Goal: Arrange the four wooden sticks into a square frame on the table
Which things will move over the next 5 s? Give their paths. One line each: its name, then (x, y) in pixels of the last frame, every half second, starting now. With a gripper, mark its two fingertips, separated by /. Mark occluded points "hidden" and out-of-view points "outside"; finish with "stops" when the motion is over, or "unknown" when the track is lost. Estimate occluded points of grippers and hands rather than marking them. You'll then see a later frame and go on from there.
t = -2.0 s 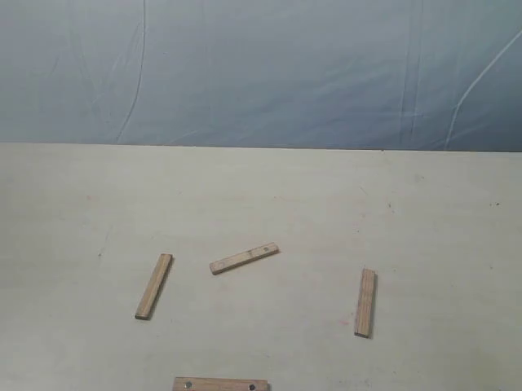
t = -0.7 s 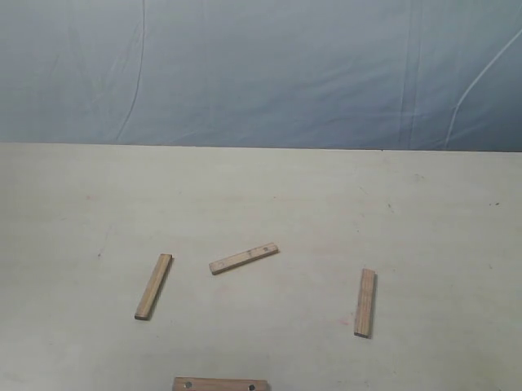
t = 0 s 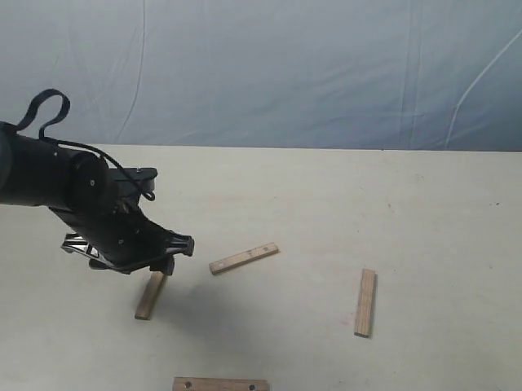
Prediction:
plain yellowish wooden stick: (154, 287) (154, 287) (182, 287) (220, 282) (217, 281) (228, 286) (215, 283) (187, 266) (176, 261) stops
pale wooden stick with dark marks: (244, 258) (244, 258) (244, 258) (244, 258) (245, 258) (247, 257) (237, 255) (216, 246) (204, 242) stops
robot's left gripper: (136, 270)/(176, 271) (139, 282)/(172, 285) (187, 280)/(203, 277) (210, 275)/(225, 270) (211, 280)/(227, 274) (225, 283)/(240, 277) (208, 277)/(224, 274) (181, 256)/(197, 257) (174, 255)/(189, 256) (156, 243)/(192, 244) (100, 211)/(101, 211)

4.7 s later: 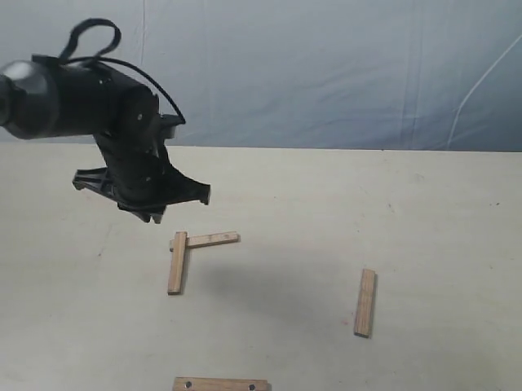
plain pinkish wooden stick: (365, 303) (365, 303) (365, 303) (365, 303) (365, 303) (365, 303) (365, 303) (330, 270) (286, 232) (247, 250) (233, 255)
robot's left gripper: (152, 218)/(164, 219) (56, 203)/(57, 203) outside outside outside stops
robot's right gripper: outside outside outside outside outside (402, 238)/(429, 237) (348, 295)/(390, 296) (353, 302)/(370, 304) (276, 230)/(292, 229) (230, 249)/(245, 246) (224, 252)/(238, 251)

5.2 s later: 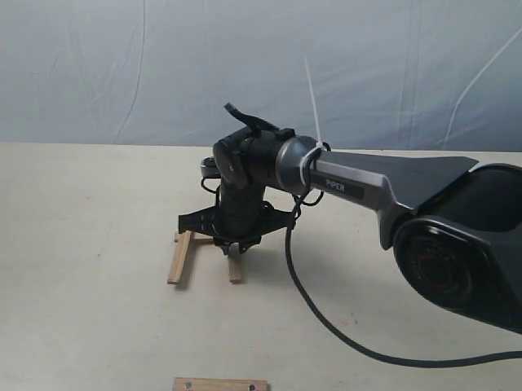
plain yellowish wooden stick: (181, 254) (194, 257) (182, 311) (182, 341) (195, 340) (250, 284) (253, 266) (239, 269) (227, 272) (227, 273) (231, 274)
pale wooden stick with dark marks: (209, 239) (222, 231) (218, 284) (221, 314) (233, 315) (278, 260) (278, 243) (264, 248) (253, 254) stops
plain pinkish wooden stick: (234, 253) (254, 243) (248, 308) (250, 344) (261, 343) (309, 278) (310, 257) (296, 263) (282, 271) stops
wooden stick with two metal magnets: (220, 385) (220, 385) (220, 385) (218, 385) (221, 371) (278, 310) (282, 289) (266, 294) (252, 298) (254, 299) (259, 299)
robot's left gripper: outside outside outside outside outside outside (78, 263)/(79, 263) (190, 287)/(190, 287) (203, 292)/(203, 292) (211, 296)/(212, 296) (203, 290)/(203, 290)
robot's right gripper: (225, 251)/(240, 250) (246, 242)/(262, 238) (247, 319)/(264, 318) (244, 340)/(262, 339) (245, 339)/(263, 338) (299, 270)/(315, 268) (298, 255)/(313, 252) (287, 260)/(302, 258) (272, 273)/(287, 273) (264, 270)/(280, 271) (266, 270)/(282, 270)

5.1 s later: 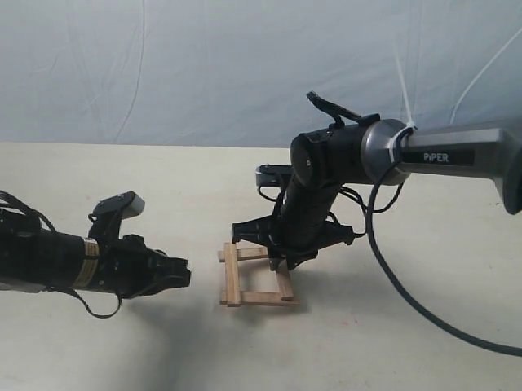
plain yellowish wooden stick: (232, 275) (257, 256) stops
pale wooden stick with dark marks: (254, 253) (279, 235) (280, 240) stops
plain pinkish wooden stick: (281, 269) (305, 251) stops
wooden stick with two metal magnets: (260, 299) (283, 277) (284, 282) stops
robot's left gripper: (192, 282)/(192, 282) (137, 233)/(137, 233) (77, 195)/(77, 195) (8, 156)/(8, 156) outside outside outside outside outside outside outside
robot's right gripper: (271, 268)/(286, 268) (294, 248)/(309, 247) (291, 254)/(315, 254) (306, 218)/(315, 217) (435, 243)/(435, 243) outside outside outside outside outside outside

